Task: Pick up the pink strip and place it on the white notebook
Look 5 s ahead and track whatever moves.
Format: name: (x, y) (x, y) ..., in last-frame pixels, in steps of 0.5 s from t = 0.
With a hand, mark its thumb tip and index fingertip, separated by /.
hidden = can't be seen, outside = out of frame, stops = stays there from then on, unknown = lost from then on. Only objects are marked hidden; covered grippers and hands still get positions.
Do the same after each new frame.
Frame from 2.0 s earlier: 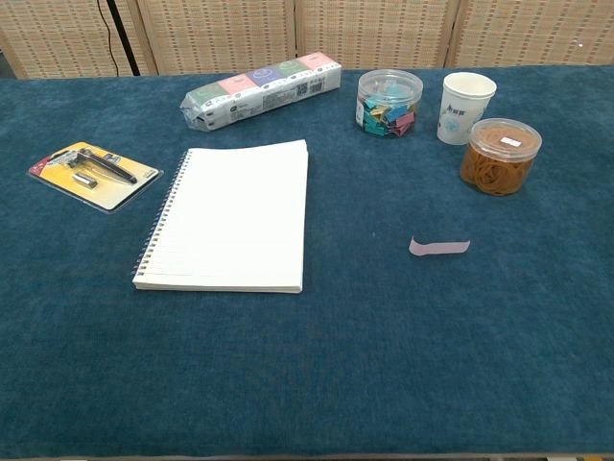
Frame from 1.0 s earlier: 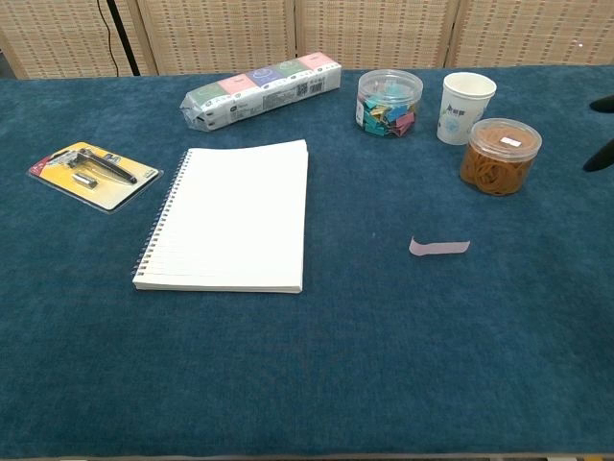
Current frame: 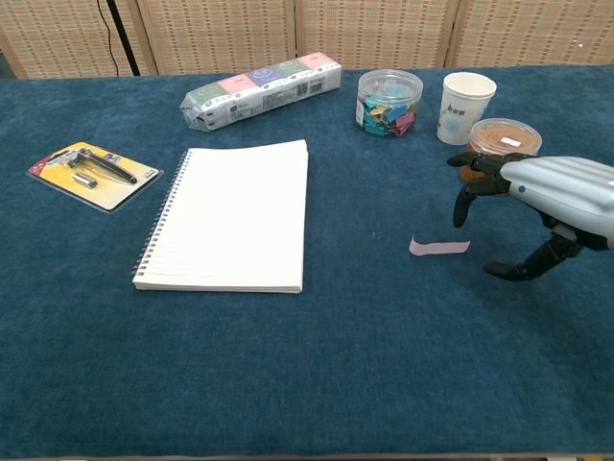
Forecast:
pink paper strip: (438, 248) (438, 248) (438, 248) (438, 248) (438, 248) (438, 248) (430, 242) (394, 215) (323, 187) (272, 187) (259, 190)
right robot hand: (485, 268)/(458, 226) (468, 257)/(447, 223) (465, 254)/(451, 232) (458, 253)/(448, 235) (460, 253)/(454, 240) (458, 251)/(459, 243) (451, 242)/(454, 236) (416, 212)/(418, 206) (347, 180)/(348, 174) (295, 175)/(295, 170) (280, 177)/(280, 173)

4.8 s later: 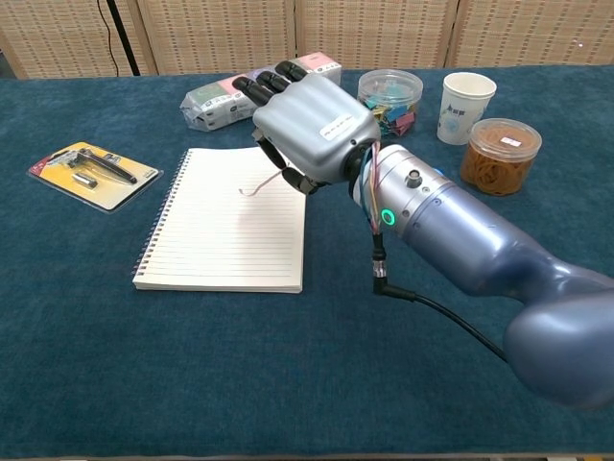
pink paper strip: (262, 184) (254, 199) (245, 216) (242, 226) stops
right robot hand: (284, 172)/(284, 167) (274, 186)/(273, 181) (265, 204)/(263, 199) (263, 214)/(225, 178) (289, 198)/(215, 118) (394, 150)/(337, 45) (483, 113)/(451, 0) outside outside outside outside
left robot hand: outside outside outside outside outside outside outside (18, 236)/(102, 145) (159, 232)/(181, 186) (235, 233)/(220, 215) (228, 242)/(212, 224)

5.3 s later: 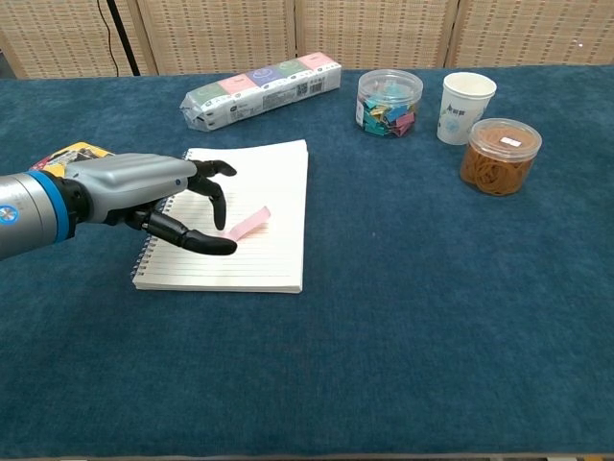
left robot hand: (235, 247)/(220, 229) (245, 252)/(230, 229) (247, 257)/(232, 234) (240, 261)/(226, 238) (232, 267)/(219, 243) (227, 266)/(215, 243) (225, 265)/(213, 242) (222, 262)/(209, 240) (225, 263)/(212, 240) (225, 259)/(212, 236) (231, 267)/(217, 243)

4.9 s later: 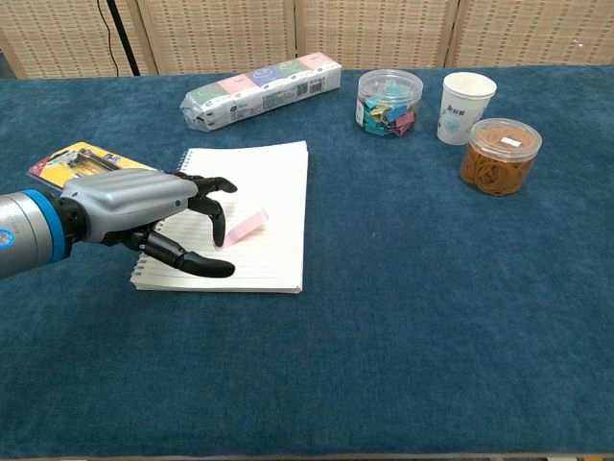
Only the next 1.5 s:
left robot hand: (233, 269)/(219, 245) (229, 264)/(215, 242) (226, 259)/(218, 231) (219, 246)/(219, 210)

